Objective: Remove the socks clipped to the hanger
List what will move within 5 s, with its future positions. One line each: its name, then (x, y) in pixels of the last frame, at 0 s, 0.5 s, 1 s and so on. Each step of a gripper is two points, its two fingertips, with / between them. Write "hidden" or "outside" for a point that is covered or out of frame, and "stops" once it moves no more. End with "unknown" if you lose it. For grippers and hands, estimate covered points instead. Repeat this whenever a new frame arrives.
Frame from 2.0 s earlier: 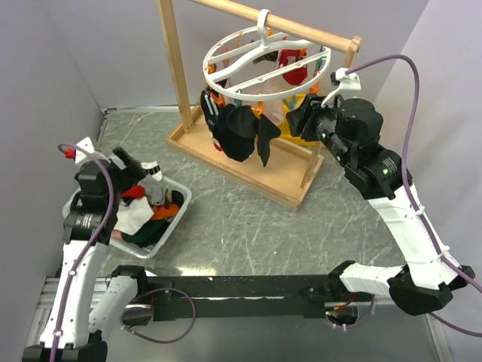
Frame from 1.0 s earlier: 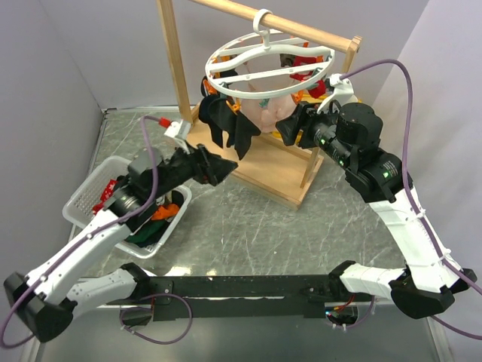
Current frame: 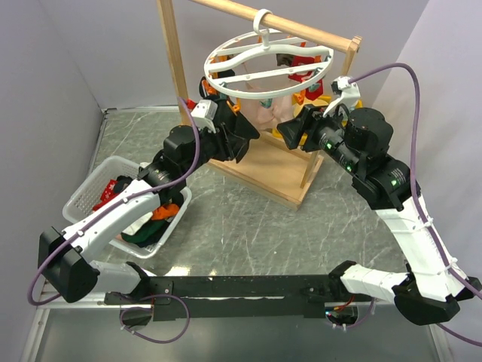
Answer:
plain black sock: (240, 130) (245, 138) (249, 143) (251, 146) (255, 150) (249, 167) (200, 166) hidden hidden hidden hidden
navy sock with yellow buckle: (214, 115) (214, 115) (215, 115) (217, 116) (220, 119) (226, 123) (241, 135) (257, 138) (254, 136) (243, 134) (244, 135)
black sock with white stripes: (207, 92) (207, 92) (206, 93) (206, 95) (206, 97) (208, 101) (221, 120) (238, 132) (236, 129) (222, 123) (222, 122)
red patterned sock: (307, 77) (306, 75) (305, 73) (304, 70) (302, 67) (299, 66) (286, 63) (274, 60) (280, 61) (294, 64) (291, 63)
pale pink sock: (265, 106) (263, 103) (259, 100) (255, 95) (253, 93) (251, 92) (245, 91) (242, 90) (252, 94) (267, 99) (265, 100)
dark brown sock: (285, 60) (285, 60) (283, 60) (276, 60) (271, 60) (267, 60) (252, 57) (240, 57) (250, 58) (268, 58) (264, 57)
robot's left gripper: (236, 138)/(245, 140) (246, 142)/(246, 142) (250, 151)/(250, 151) (251, 154)/(251, 154) (256, 157)/(256, 157) (254, 170)/(254, 170) (204, 171)/(204, 171) (145, 168)/(145, 168) (132, 180)/(136, 179) (167, 159)/(186, 158) (216, 129)/(230, 133)
robot's right gripper: (279, 125)/(299, 122) (266, 128)/(285, 125) (244, 115)/(265, 111) (231, 113)/(253, 108) (238, 110)/(248, 108) (243, 111)/(251, 109) (264, 111)/(273, 110) (286, 118)/(310, 117) (299, 124)/(322, 126) (289, 133)/(311, 133) (280, 138)/(299, 136)

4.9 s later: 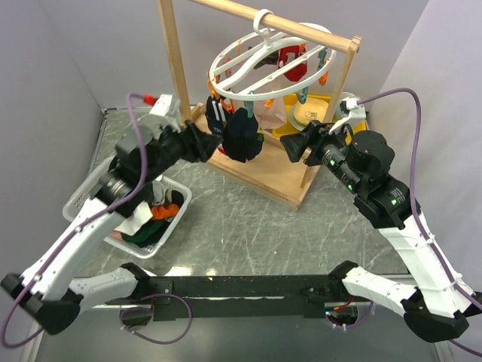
navy sock with yellow buckle: (242, 135) (248, 136) (252, 138) (254, 143) (256, 146) (258, 146) (260, 146) (261, 146) (263, 148) (263, 173) (250, 184)
black sock with white stripes: (221, 122) (225, 123) (229, 126) (231, 127) (234, 128) (237, 129) (237, 130) (237, 130) (242, 131) (245, 133) (247, 136)
red patterned sock: (293, 63) (288, 63) (287, 63) (285, 62) (284, 61) (283, 61) (289, 62) (284, 60) (285, 61) (283, 62) (277, 61)
pale pink sock: (266, 100) (262, 98) (260, 98) (257, 98) (254, 98) stops
dark brown sock: (267, 57) (258, 55) (257, 55) (255, 55) (253, 56) (249, 56) (253, 55) (246, 57) (245, 60) (243, 64) (240, 63)
robot's left gripper: (206, 134)/(221, 138) (237, 124)/(242, 126) (249, 129)/(249, 129) (251, 138)/(251, 138) (255, 142)/(255, 142) (259, 145)/(259, 145) (261, 148)/(261, 148) (263, 157)/(263, 157) (266, 153)/(266, 153) (271, 157)/(271, 157) (254, 170)/(254, 170)
robot's right gripper: (282, 136)/(302, 135) (279, 136)/(298, 135) (274, 135)/(293, 133) (254, 116)/(276, 114) (243, 109)/(266, 107) (251, 108)/(269, 107) (254, 110)/(260, 109) (246, 115)/(271, 110) (254, 114)/(274, 111) (265, 107)/(271, 106) (266, 115)/(275, 113)

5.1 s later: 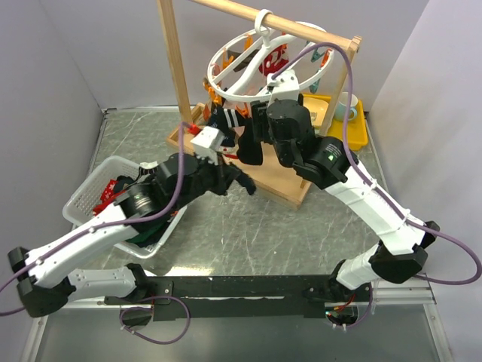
navy sock with yellow buckle: (240, 179) (170, 193) hidden hidden (153, 228) stops
black sock with white stripes: (247, 138) (242, 136) (240, 135) (242, 136) (244, 137) (243, 138) (246, 140) (243, 145) (244, 147) stops
red patterned sock: (274, 60) (284, 64) (285, 61) (284, 62) stops
pale pink sock: (252, 98) (258, 102) (261, 105) (259, 104) (258, 103) (258, 103) (258, 103) (258, 103) (258, 103) (254, 103) (253, 103)
dark brown sock: (238, 60) (248, 61) (254, 60) (252, 60) (249, 61) (249, 61) (249, 61) (249, 61) (248, 61) stops
robot's left gripper: (238, 171)/(238, 171) (150, 163)/(150, 163) (120, 183)/(145, 178) (156, 169)/(186, 171) (203, 153)/(222, 160) (228, 140)/(246, 148) (242, 140)/(242, 140) (236, 146)/(236, 146) (237, 152)/(237, 152) stops
robot's right gripper: (260, 120)/(284, 115) (271, 134)/(299, 130) (281, 146)/(308, 142) (274, 159)/(302, 152) (271, 166)/(299, 158) (279, 166)/(307, 159) (280, 168)/(307, 161) (263, 169)/(290, 160) (246, 148)/(273, 140) (233, 120)/(258, 114) (228, 113)/(247, 109)

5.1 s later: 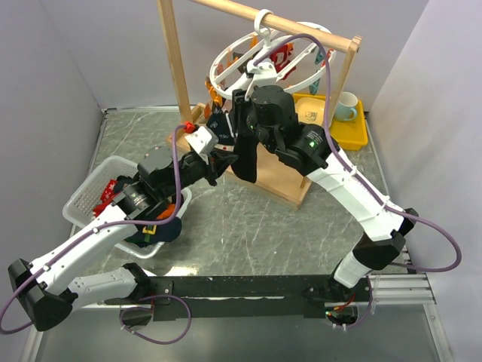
black sock with white stripes: (244, 151) (237, 181) (193, 179) (159, 181) hidden hidden hidden hidden (120, 196) stops
navy Santa sock: (223, 134) (225, 135) (235, 141) (248, 144) (255, 144) (244, 143) (240, 142) (240, 142) (242, 143) (243, 143) (242, 152)
brown and orange argyle sock: (210, 113) (211, 115) (215, 123) (226, 133) (233, 136) (223, 127) (222, 124) (222, 123) hidden hidden (222, 125)
red patterned sock: (282, 61) (279, 62) (258, 61) (250, 62) (250, 60) (263, 63) (267, 64) (269, 64) (268, 64) (269, 66) (265, 68)
pale pink sock: (253, 103) (247, 106) (237, 111) (220, 125) (232, 124) (245, 111) (252, 111) stops
dark brown sock: (245, 62) (241, 63) (225, 69) (219, 75) (222, 77) (231, 72) (239, 72) (240, 73) (239, 73) (240, 73) (236, 75)
robot's left gripper: (237, 155)/(237, 155) (242, 172)/(242, 172) (192, 166)/(192, 166) (130, 173)/(130, 173) (107, 180)/(126, 174) (138, 154)/(169, 152) (192, 136)/(215, 143) (223, 131)/(241, 139) (233, 131)/(244, 135) (241, 137)/(241, 137) (238, 143)/(238, 143)
robot's right gripper: (232, 112)/(244, 110) (235, 112)/(244, 111) (257, 116)/(266, 114) (281, 115)/(291, 115) (291, 128)/(317, 126) (292, 133)/(318, 131) (287, 138)/(313, 135) (289, 143)/(314, 140) (293, 144)/(318, 141) (289, 147)/(313, 143) (254, 142)/(279, 142)

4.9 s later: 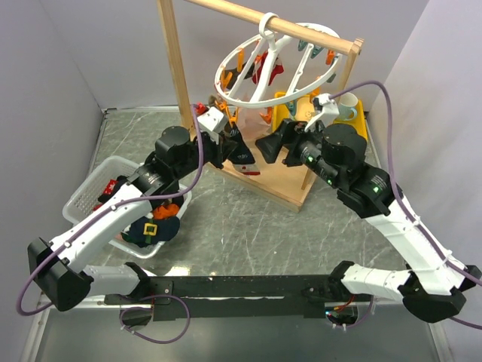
navy Santa sock: (242, 151) (244, 156) (245, 157) (248, 161) (250, 168) (220, 173) (200, 176) hidden hidden hidden hidden
brown and orange argyle sock: (222, 124) (222, 127) (223, 128) (224, 129) (224, 130) (239, 138) (242, 140) (236, 136) (231, 134) (235, 137) (236, 136)
red patterned sock: (266, 68) (260, 66) (259, 65) (260, 65) (264, 65) (246, 64) (247, 66) (266, 68) (263, 68) (258, 65) (258, 66)
pale pink sock: (254, 113) (246, 114) (243, 114) hidden hidden (228, 138) (232, 132) (249, 123) (251, 116) stops
dark brown sock: (237, 75) (230, 75) (229, 76) (229, 77) (232, 79) (217, 84) (218, 83) (234, 78) (235, 77) (227, 76) (228, 77)
robot's left gripper: (237, 143)/(237, 143) (238, 147)/(238, 147) (238, 148)/(238, 148) (241, 150)/(241, 150) (246, 155)/(246, 155) (221, 169)/(221, 169) (158, 159)/(158, 159) (116, 170)/(147, 166) (160, 147)/(189, 151) (204, 147)/(222, 154) (216, 137)/(237, 142)
robot's right gripper: (258, 141)/(282, 140) (231, 133)/(251, 130) (223, 123)/(246, 123) (224, 117)/(243, 118) (230, 115)/(238, 115) (248, 122)/(261, 122) (267, 123)/(293, 126) (272, 136)/(297, 136) (278, 148)/(305, 145) (271, 160)/(298, 155) (270, 170)/(295, 169)

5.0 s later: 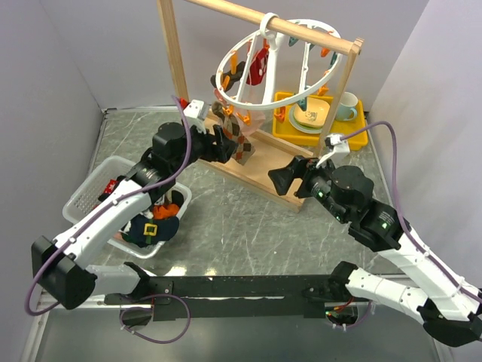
brown and orange argyle sock: (236, 137) (236, 135) (237, 138) (246, 147) (255, 156) (271, 163) (271, 164) (266, 163) (264, 162) (265, 164) (273, 177)
red patterned sock: (258, 66) (260, 67) (257, 69) (248, 71) (239, 73) (237, 79) stops
pale pink sock: (247, 117) (250, 117) (248, 118) (241, 121) (234, 123) (232, 135) stops
dark brown sock: (228, 77) (230, 77) (228, 80) (221, 88) (214, 95) (214, 103) stops
robot's left gripper: (217, 138)/(237, 144) (220, 136)/(235, 139) (232, 140)/(232, 140) (243, 147)/(243, 147) (255, 159)/(255, 159) (272, 169)/(272, 169) (272, 170)/(272, 170) (267, 169)/(267, 169) (267, 170)/(267, 170) (268, 171)/(268, 171) (276, 179)/(276, 179)
robot's right gripper: (270, 171)/(295, 169) (271, 167)/(296, 167) (270, 168)/(296, 165) (267, 161)/(293, 153) (268, 161)/(294, 153) (263, 152)/(289, 145) (265, 141)/(292, 135) (269, 138)/(295, 134) (265, 134)/(289, 129) (255, 126)/(272, 124) (258, 120)/(265, 119)

